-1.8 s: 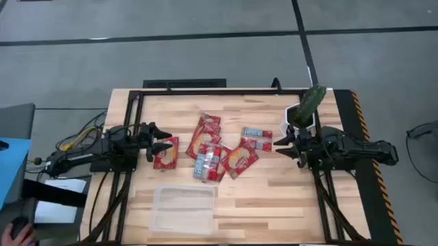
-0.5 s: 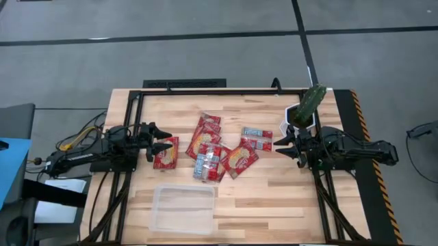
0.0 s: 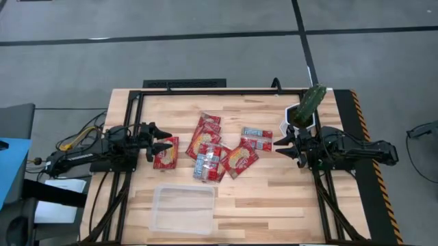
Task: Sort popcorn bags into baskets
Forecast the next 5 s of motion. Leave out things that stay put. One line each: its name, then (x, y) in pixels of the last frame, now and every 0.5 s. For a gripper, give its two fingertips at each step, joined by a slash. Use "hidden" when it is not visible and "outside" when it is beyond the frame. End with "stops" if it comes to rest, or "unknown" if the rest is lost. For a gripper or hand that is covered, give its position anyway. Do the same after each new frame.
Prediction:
red popcorn bag: (166, 154) (166, 154) (166, 154) (166, 154) (166, 154) (166, 154) (166, 154) (166, 154) (168, 154) (171, 151) (173, 149)
robot's left gripper: (172, 135)/(172, 145) (171, 130)/(172, 134) (168, 123)/(169, 125) (169, 130)/(171, 131) (157, 138)/(168, 140) (159, 141)/(168, 143) (157, 144)/(167, 146) (158, 142)/(168, 145) (160, 150)/(170, 151) (166, 153)/(166, 153) (174, 145)/(174, 145)
robot's right gripper: (277, 151)/(274, 145) (275, 145)/(274, 138) (275, 137)/(274, 135) stops

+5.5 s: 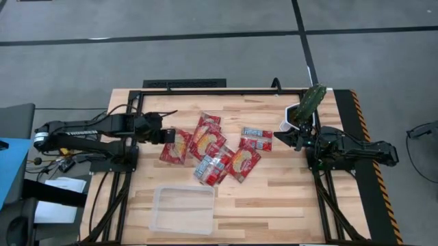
red popcorn bag: (176, 146) (174, 170) (172, 193) (171, 203) (171, 205) (173, 207) stops
robot's left gripper: (172, 139)/(172, 139) (172, 166)/(172, 166) (168, 191)/(168, 191) (166, 200)/(166, 200) (164, 198)/(165, 199) (166, 195)/(174, 196) (184, 153)/(191, 158) (196, 156)/(201, 160) (198, 160)/(206, 166) (203, 168)/(207, 170) (210, 166)/(210, 166)

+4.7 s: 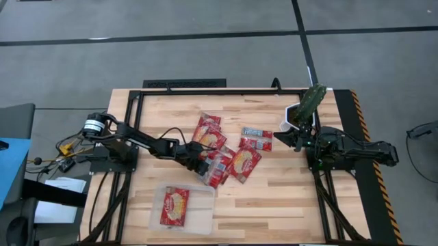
red and blue popcorn bag: (214, 169) (220, 163) (210, 172) (201, 180) (195, 197) (196, 207) stops
robot's left gripper: (205, 169)/(205, 170) (212, 165)/(213, 165) (210, 156)/(210, 156) (194, 185)/(194, 185) (187, 204)/(187, 204) (192, 211)/(192, 211) (191, 210)/(193, 211) (191, 208)/(197, 210) (187, 157)/(193, 160) (194, 138)/(201, 146) (199, 140)/(206, 148)

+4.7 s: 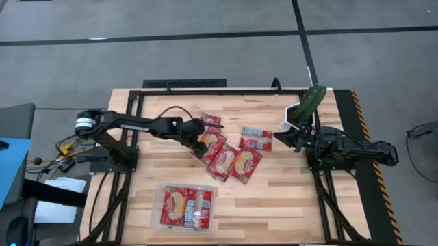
red popcorn bag: (209, 146) (208, 147) (208, 147) (205, 150) (195, 164) (182, 185) (171, 202) (172, 203) (173, 206) stops
robot's left gripper: (199, 139)/(206, 147) (197, 143)/(203, 149) (201, 148)/(201, 148) (202, 148)/(202, 148) (185, 168)/(185, 168) (168, 197)/(168, 197) (166, 210)/(167, 210) (165, 208)/(165, 208) (165, 210)/(167, 211) (165, 203)/(171, 204) (174, 145)/(184, 149)

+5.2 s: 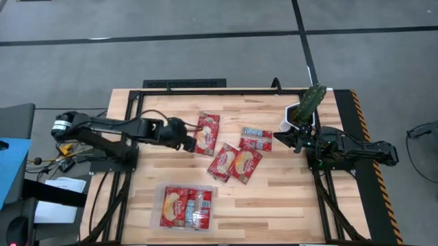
red popcorn bag: (205, 138) (206, 138) (208, 138) (209, 138) (207, 134) (205, 139) (205, 153) (203, 171) (201, 189) (199, 203) (199, 204)
red popcorn bag: (207, 128) (207, 128) (208, 127) (206, 129) (202, 133) (201, 136) stops
robot's left gripper: (185, 139)/(194, 143) (186, 139)/(195, 142) (198, 146)/(204, 148) (203, 149)/(203, 149) (201, 142)/(201, 142) (199, 131)/(199, 131) (193, 167)/(193, 167) (187, 199)/(187, 199) (190, 216)/(190, 216) stops

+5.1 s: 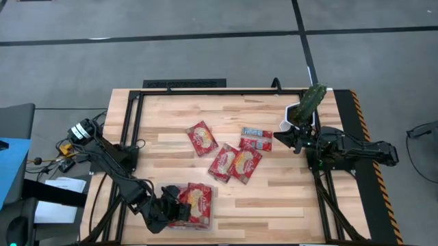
red popcorn bag: (202, 139) (202, 139) (202, 139) (202, 139) (202, 139) (209, 134) (210, 135) (206, 146) (203, 151) stops
robot's left gripper: (191, 215)/(191, 215) (190, 210)/(194, 211) (186, 156)/(192, 157) (189, 143)/(198, 143) (192, 145)/(201, 143) (200, 146)/(204, 144) (203, 144)/(203, 144) (203, 146)/(203, 146) (196, 150)/(196, 150) (184, 139)/(192, 141) (183, 146)/(192, 150)

